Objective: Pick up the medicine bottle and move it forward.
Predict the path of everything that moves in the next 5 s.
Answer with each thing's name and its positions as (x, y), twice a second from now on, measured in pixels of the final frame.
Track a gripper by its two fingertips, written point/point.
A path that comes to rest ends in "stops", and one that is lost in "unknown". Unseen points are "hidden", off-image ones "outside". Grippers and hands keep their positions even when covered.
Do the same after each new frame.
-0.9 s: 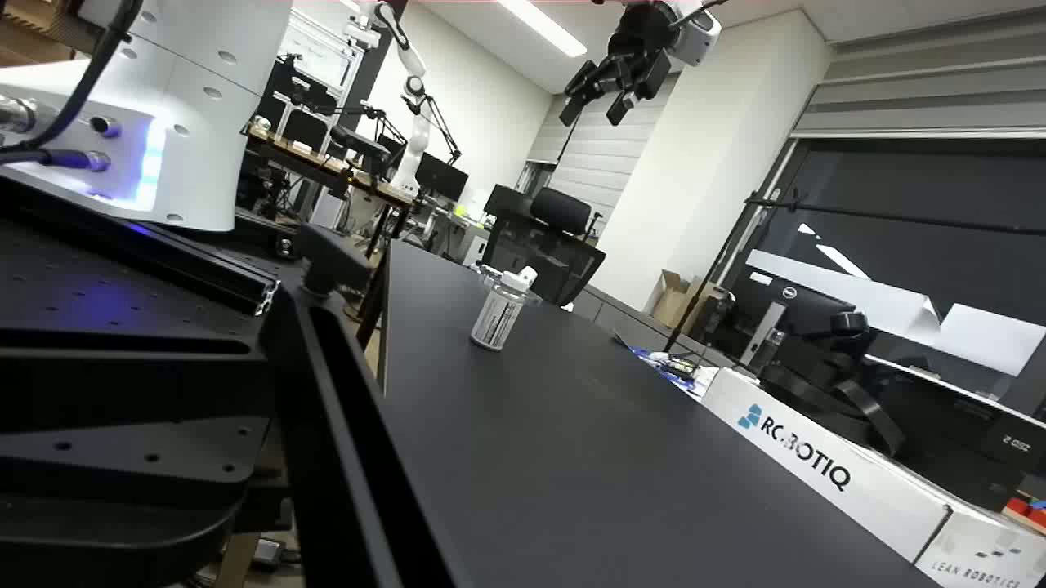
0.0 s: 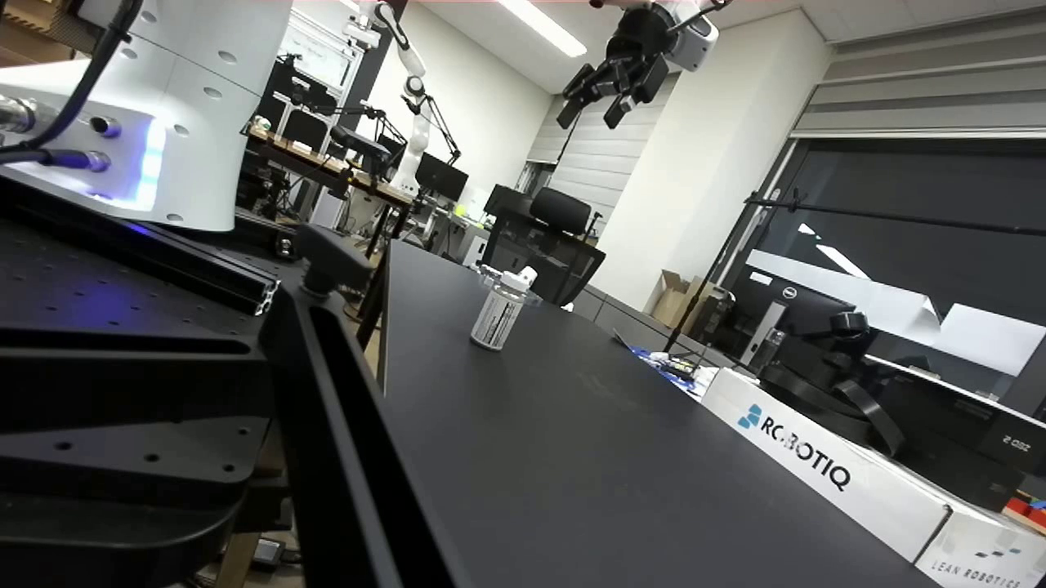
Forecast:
medicine bottle with white cap: (499, 312) (499, 312) (499, 312) (499, 312) (499, 312) (499, 312) (510, 298) (537, 262) (548, 270) (625, 301) (688, 334)
gripper: (608, 126)/(565, 126) (610, 148)/(568, 146) (579, 208)/(544, 199) (553, 249)/(526, 236) (536, 273)/(514, 259) (520, 289)/(506, 278) (517, 283)/(510, 277) (551, 238)/(540, 234) (550, 239)/(540, 235) (638, 275)/(624, 271) (719, 318)/(702, 313)

